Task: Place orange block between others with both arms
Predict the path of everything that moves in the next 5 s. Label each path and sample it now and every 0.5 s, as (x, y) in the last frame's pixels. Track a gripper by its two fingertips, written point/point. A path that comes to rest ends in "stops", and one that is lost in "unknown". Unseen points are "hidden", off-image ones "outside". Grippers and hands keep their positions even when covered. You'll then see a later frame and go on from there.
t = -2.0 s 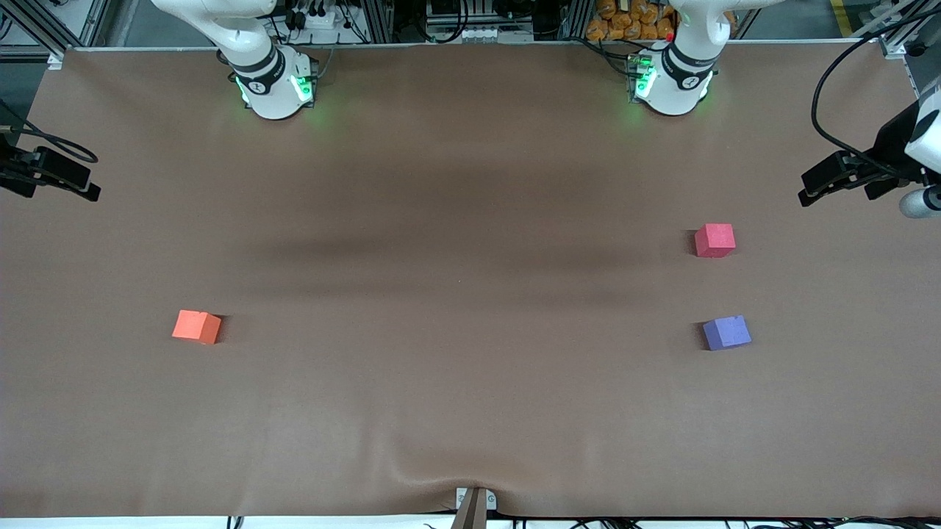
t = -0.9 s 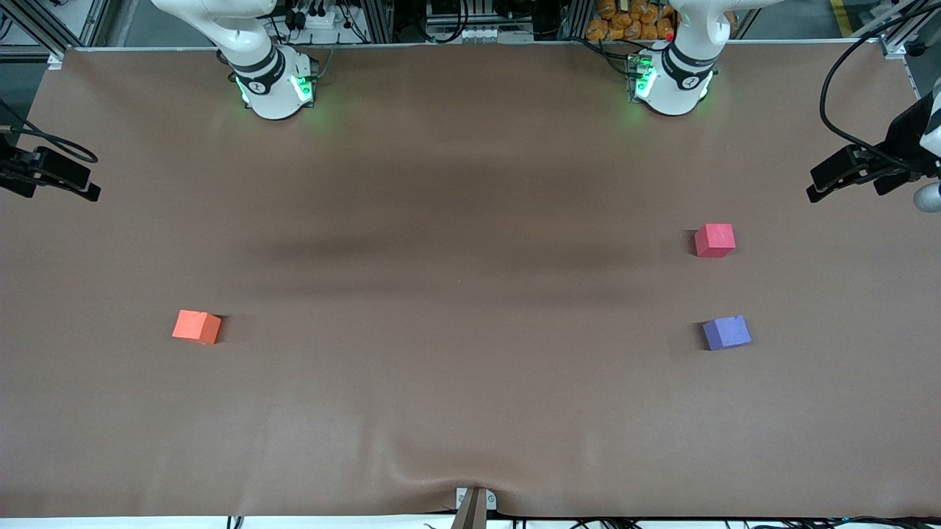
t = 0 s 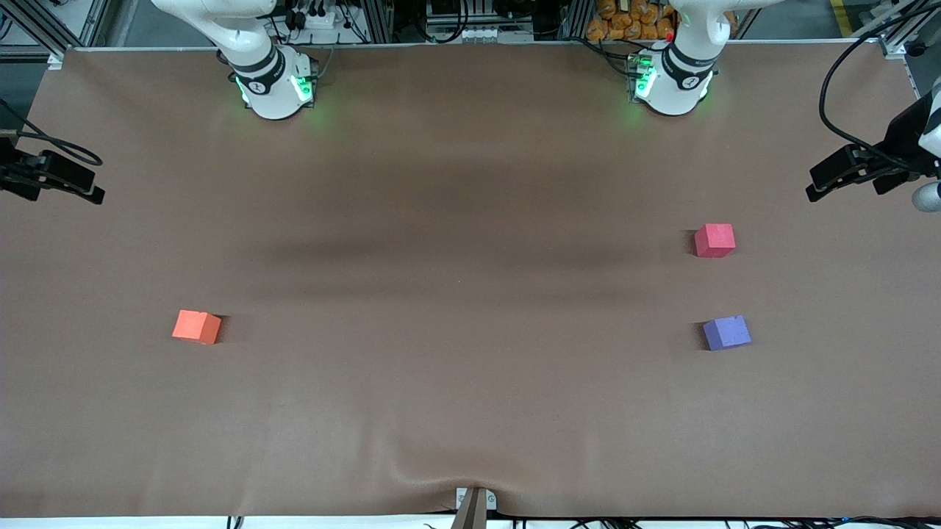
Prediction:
orange block: (197, 326) (197, 326) (197, 326) (197, 326) (197, 326) (197, 326) (199, 326) (259, 325) (323, 320) (395, 306) (431, 297)
robot's left gripper: (811, 197)/(873, 189) (811, 196)/(872, 188) (811, 196)/(872, 188) (811, 196)/(872, 188) (810, 198)/(871, 190) (809, 200)/(870, 193) (809, 201)/(870, 193) (809, 203)/(870, 195) (807, 204)/(868, 197) (798, 209)/(858, 202) (794, 214)/(854, 208)
robot's right gripper: (40, 195)/(99, 198) (63, 206)/(122, 207) (85, 253)/(135, 259) (121, 297)/(165, 304) (156, 324)/(194, 331) (169, 323)/(206, 329) (180, 324)/(204, 328) (200, 332)/(224, 330) (310, 321)/(331, 311) (383, 308)/(402, 294) (417, 304)/(436, 290)

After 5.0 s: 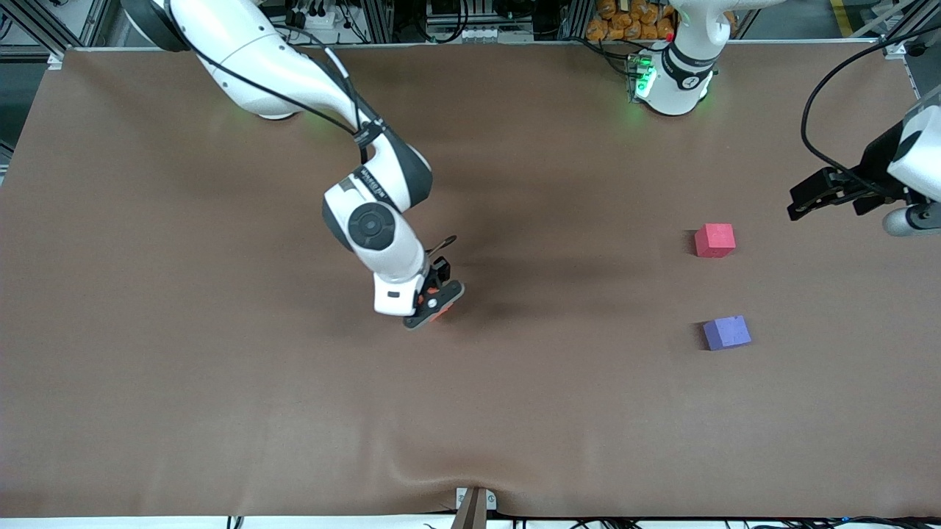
orange block: (434, 297) (450, 288) (452, 285) (453, 282) (453, 282) (453, 282) (453, 282) (453, 282) (453, 282) hidden hidden
robot's left gripper: (793, 215)/(852, 210) (758, 228)/(817, 226) (707, 233)/(764, 232) (650, 247)/(704, 246) (598, 262)/(649, 261) (580, 268)/(631, 269) (565, 272)/(614, 273) (534, 275)/(580, 279) (485, 277)/(530, 280) (439, 281)/(481, 283) (429, 283)/(468, 283)
robot's right gripper: (418, 304)/(437, 289) (431, 300)/(448, 285) (433, 294)/(454, 285) (437, 286)/(459, 282) (440, 281)/(462, 279) (433, 281)/(467, 279) (435, 287)/(475, 285) (362, 294)/(407, 297) (266, 309)/(312, 311) (131, 268)/(182, 268) (85, 224)/(142, 221)

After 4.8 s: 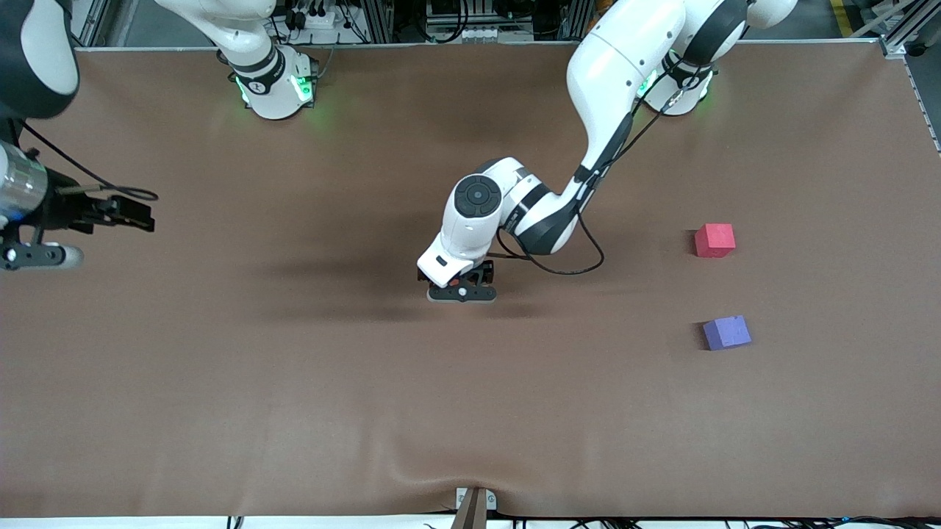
orange block: hidden hidden hidden (456, 291) (486, 313) (554, 330) (633, 320) (690, 302) (724, 285) (741, 282) (740, 285)
robot's left gripper: (432, 283)/(471, 284) (430, 282)/(469, 282) (431, 279)/(468, 279) (439, 283)/(463, 283) (460, 319)/(485, 317) (543, 325)/(571, 320) (620, 317)/(649, 311) (683, 302)/(711, 296) (709, 281)/(737, 276) (738, 280)/(762, 277) (728, 283)/(751, 280)
robot's right gripper: (94, 228)/(150, 226) (80, 230)/(139, 225) (51, 196)/(113, 193) (40, 186)/(102, 189) (23, 181)/(85, 187) (24, 182)/(86, 188) (15, 170)/(78, 175) (16, 170)/(80, 175) (21, 170)/(84, 175) (44, 164)/(101, 166) (26, 168)/(83, 172)

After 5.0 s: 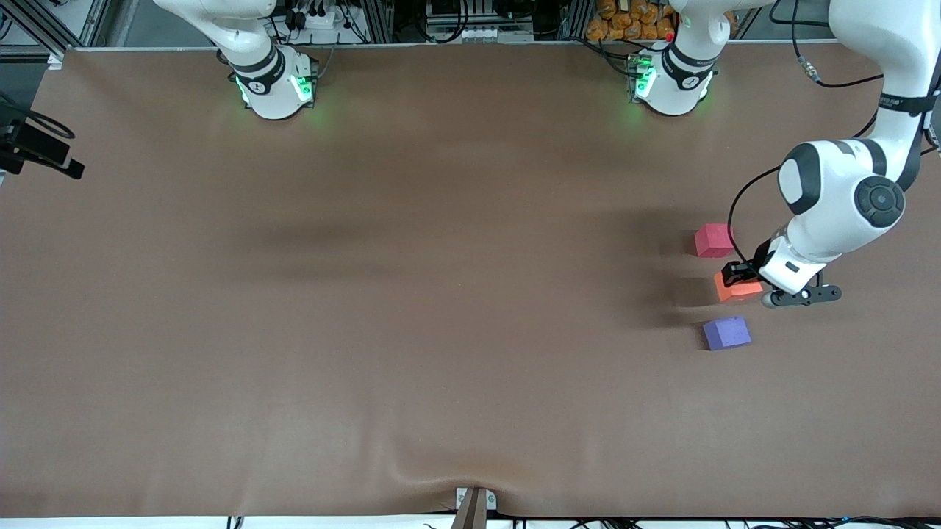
orange block: (738, 285) (732, 288) (726, 289) stops
robot's left gripper: (727, 283)/(750, 281) (723, 285)/(745, 285) (716, 287)/(738, 286) (714, 289)/(736, 290) (712, 290)/(734, 291) (707, 288)/(728, 289) (711, 287)/(731, 287) (711, 287)/(732, 287) (706, 287)/(738, 288) (715, 303)/(754, 304) (745, 305)/(787, 304)

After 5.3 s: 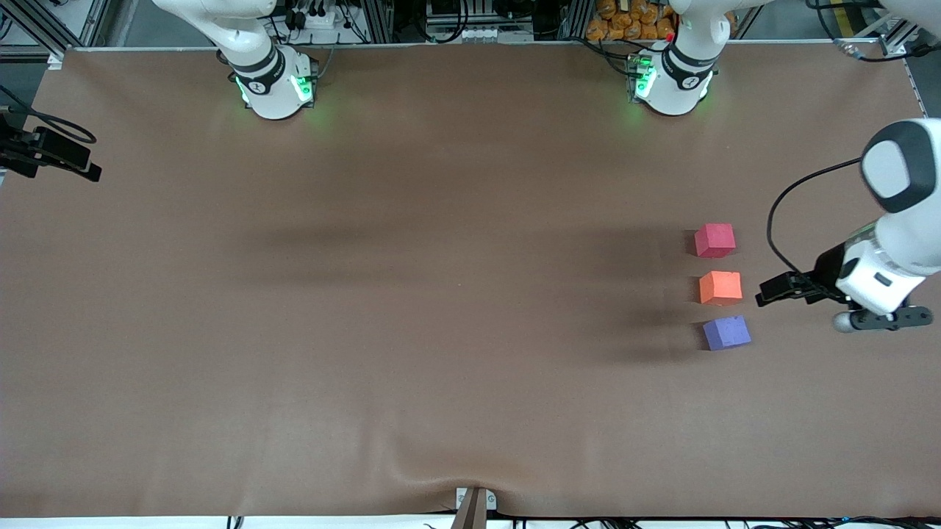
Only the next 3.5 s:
robot's left gripper: (761, 302)/(805, 299) (785, 291)/(833, 288) (795, 274)/(844, 268) (806, 238)/(858, 232) (801, 195)/(857, 191) (811, 177)/(874, 171) (820, 173)/(884, 169) (817, 161)/(880, 157)

